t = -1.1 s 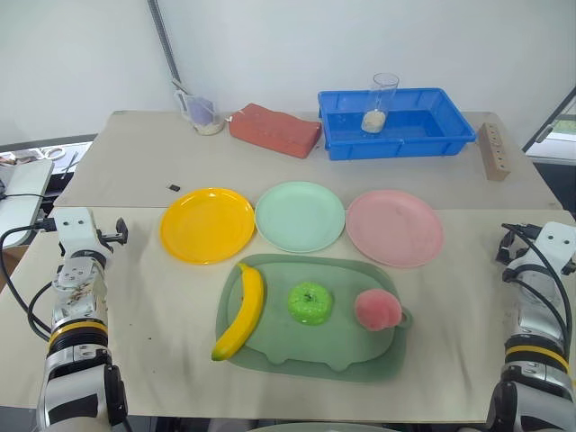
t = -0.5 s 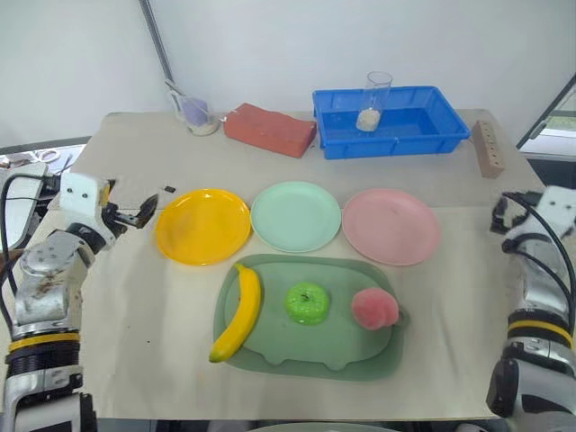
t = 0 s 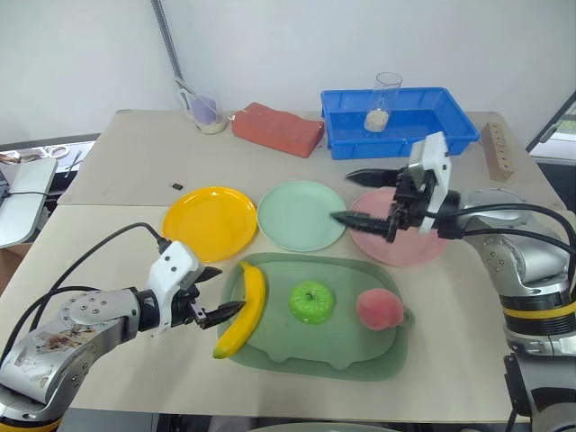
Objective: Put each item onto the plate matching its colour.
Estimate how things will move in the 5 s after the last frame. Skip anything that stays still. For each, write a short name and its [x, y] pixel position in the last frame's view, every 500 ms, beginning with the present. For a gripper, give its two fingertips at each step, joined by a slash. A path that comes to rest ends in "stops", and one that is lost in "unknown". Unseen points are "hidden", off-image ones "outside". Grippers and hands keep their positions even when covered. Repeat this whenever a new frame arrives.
yellow banana: [244, 312] [226, 274] [203, 227] [198, 210] [201, 219] stops
green apple: [311, 303] [311, 303] [311, 303] [311, 303] [311, 303] [311, 303] [308, 302] [296, 277] [293, 204] [303, 195] [305, 190]
left gripper: [245, 303]/[222, 271] [235, 275]/[215, 251] [213, 233]/[195, 219] [207, 214]/[189, 202] [222, 226]/[199, 194] [294, 318]/[298, 267] [307, 325]/[313, 280] [296, 288]/[295, 259] [297, 214]/[281, 189] [293, 254]/[288, 212] [292, 304]/[299, 250]
right gripper: [330, 214]/[346, 176] [298, 235]/[307, 188] [282, 228]/[295, 182] [279, 221]/[294, 176] [311, 238]/[324, 196] [345, 291]/[347, 239] [341, 309]/[343, 255] [340, 285]/[348, 237] [338, 234]/[359, 197] [363, 277]/[376, 238] [386, 307]/[392, 266]

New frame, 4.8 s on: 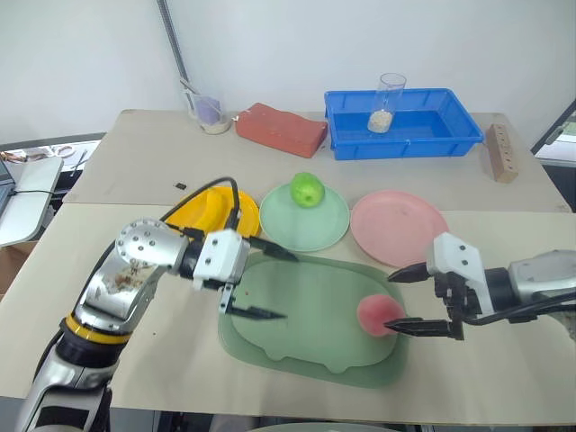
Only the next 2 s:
green apple: [307, 190] [301, 191] [295, 192] stops
pink peach: [381, 316] [390, 277] [399, 239] [405, 224] [403, 225]
left gripper: [287, 316]/[299, 260] [299, 286]/[300, 236] [311, 257]/[302, 211] [311, 243]/[297, 201] [299, 244]/[285, 203]
right gripper: [384, 324]/[387, 278] [389, 282]/[399, 248] [394, 241]/[411, 218] [404, 226]/[426, 207] [412, 233]/[435, 210]

